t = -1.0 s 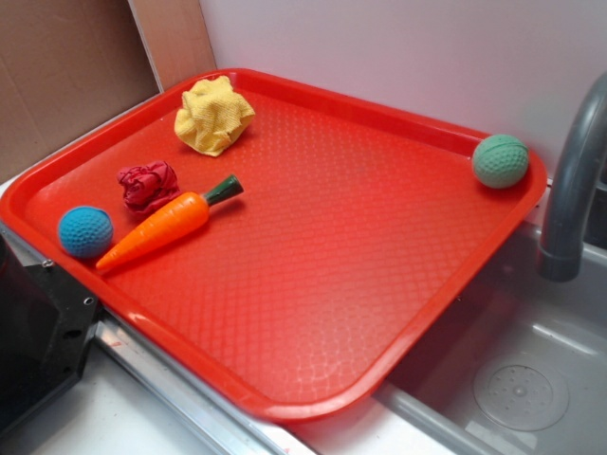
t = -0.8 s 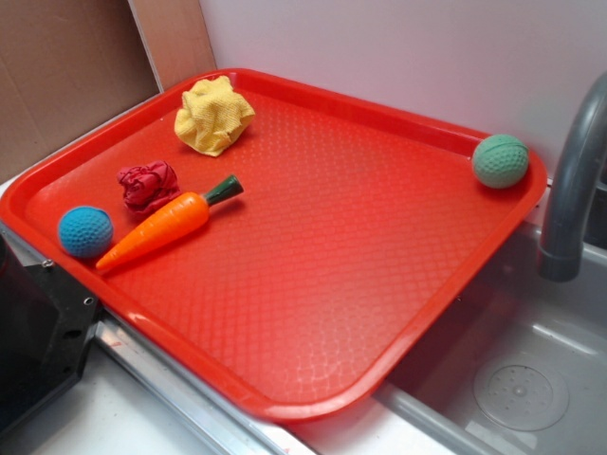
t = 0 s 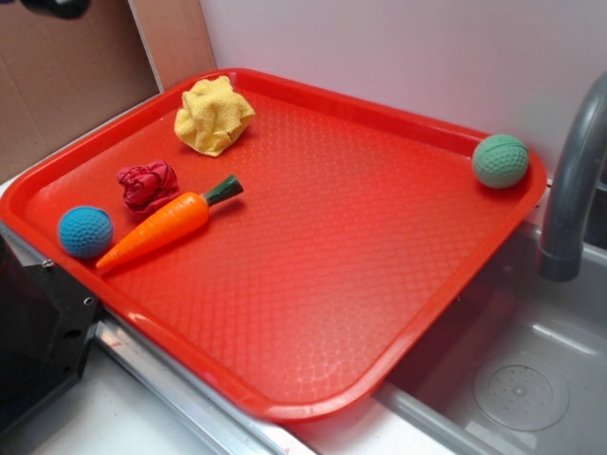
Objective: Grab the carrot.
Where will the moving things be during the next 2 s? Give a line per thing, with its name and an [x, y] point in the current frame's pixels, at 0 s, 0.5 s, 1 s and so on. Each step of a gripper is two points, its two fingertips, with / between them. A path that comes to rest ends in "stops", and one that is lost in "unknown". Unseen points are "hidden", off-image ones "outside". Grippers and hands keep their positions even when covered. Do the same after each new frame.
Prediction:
robot's right gripper: outside/[68, 3] [75, 77]/[137, 84] [120, 158]/[184, 170] [142, 201]/[204, 218] [158, 221]/[202, 232]

